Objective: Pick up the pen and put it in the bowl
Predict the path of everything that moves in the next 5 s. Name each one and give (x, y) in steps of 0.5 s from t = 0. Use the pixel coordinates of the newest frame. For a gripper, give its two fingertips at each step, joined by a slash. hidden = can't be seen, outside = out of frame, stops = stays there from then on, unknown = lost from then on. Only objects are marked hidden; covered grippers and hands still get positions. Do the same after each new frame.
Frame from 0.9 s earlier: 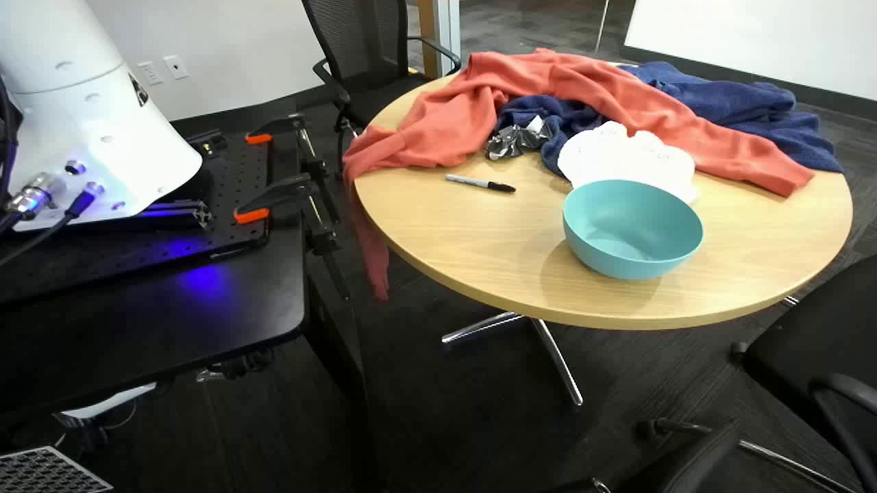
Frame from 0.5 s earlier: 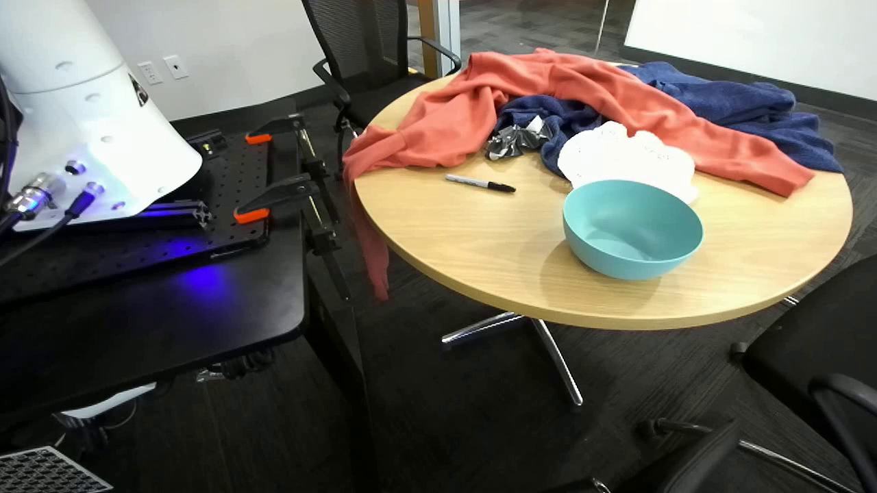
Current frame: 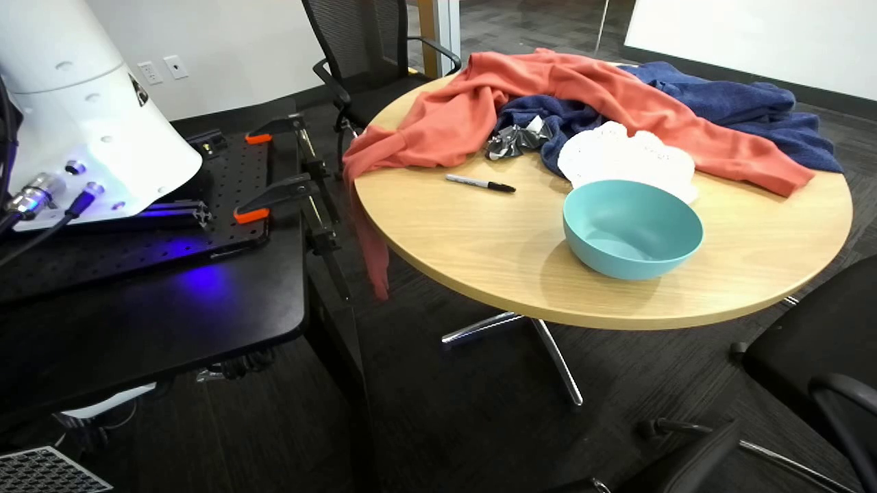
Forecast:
gripper: outside outside outside outside (442, 49)/(459, 28) (442, 57)/(461, 35) (452, 111)/(471, 88) (463, 146)/(480, 123) (470, 168)/(485, 144) (476, 181)/(491, 157) (481, 194)/(496, 169)

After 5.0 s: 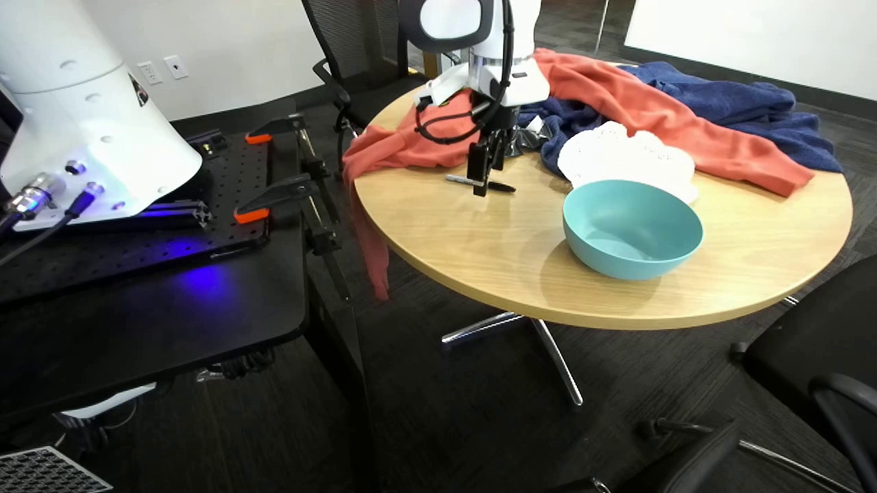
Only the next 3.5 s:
gray pen with black cap: (481, 183) (481, 183) (497, 166) (538, 143) (593, 142) (617, 165) (619, 200) (622, 235)
gripper: (481, 194)/(496, 169) (491, 194)/(498, 183) (505, 181)/(507, 177) (554, 150)/(557, 146) (613, 147)/(619, 142) (640, 175)/(647, 171) (641, 201)/(655, 193) (635, 201)/(675, 178)

